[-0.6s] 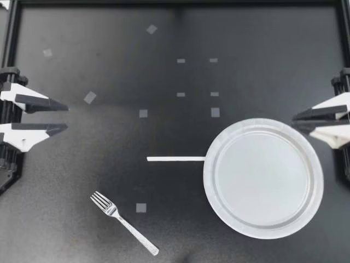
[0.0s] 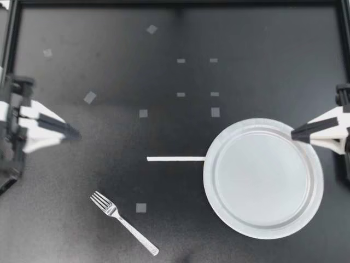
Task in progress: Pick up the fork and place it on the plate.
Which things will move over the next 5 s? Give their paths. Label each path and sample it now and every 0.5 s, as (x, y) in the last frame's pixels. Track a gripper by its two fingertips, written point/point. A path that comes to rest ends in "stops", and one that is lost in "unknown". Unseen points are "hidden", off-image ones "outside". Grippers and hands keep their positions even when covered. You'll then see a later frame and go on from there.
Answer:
silver fork: (123, 221) (123, 221) (123, 221) (123, 221) (123, 221) (123, 221) (132, 211) (154, 176) (179, 136) (201, 100) (205, 102)
robot's left gripper: (71, 130)/(71, 130) (98, 174)/(98, 177) (115, 197)/(100, 221) (129, 208)/(114, 231) (129, 207)/(115, 228) (124, 213)/(118, 222) (128, 210)/(127, 211) (150, 153)/(149, 154) (169, 137)/(169, 138) (192, 97)/(192, 98) (197, 97)/(197, 98)
robot's right gripper: (299, 133)/(299, 133) (297, 152)/(297, 135) (299, 157)/(299, 130) (301, 156)/(300, 129) (301, 155)/(300, 128) (302, 154)/(300, 127) (301, 146)/(300, 130) (300, 138)/(299, 123) (289, 129)/(294, 81) (263, 139)/(266, 98) (255, 144)/(261, 104)

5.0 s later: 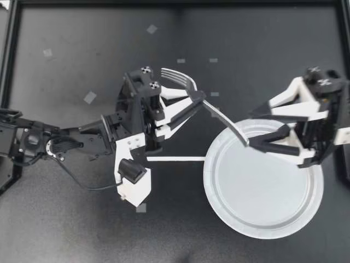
silver fork: (205, 102) (205, 105) (206, 107) (206, 108) (205, 108) (227, 105) (250, 102) (262, 103) (267, 108) (272, 112) (292, 123)
robot's left gripper: (197, 97)/(197, 98) (195, 93)/(195, 94) (201, 105)/(200, 107) (199, 103)/(199, 105) (199, 103)/(198, 105) (202, 93)/(198, 119) (193, 86)/(192, 120) (163, 75)/(176, 112) (157, 76)/(168, 108) (159, 93)/(166, 127) (154, 104)/(157, 140)
robot's right gripper: (255, 144)/(261, 104) (249, 151)/(252, 112) (245, 152)/(248, 111) (236, 151)/(237, 123) (243, 140)/(244, 131) (241, 139)/(242, 131) (244, 118)/(243, 110) (272, 146)/(269, 138) (250, 123)/(251, 116) (251, 86)/(255, 82) (277, 84)/(283, 81)

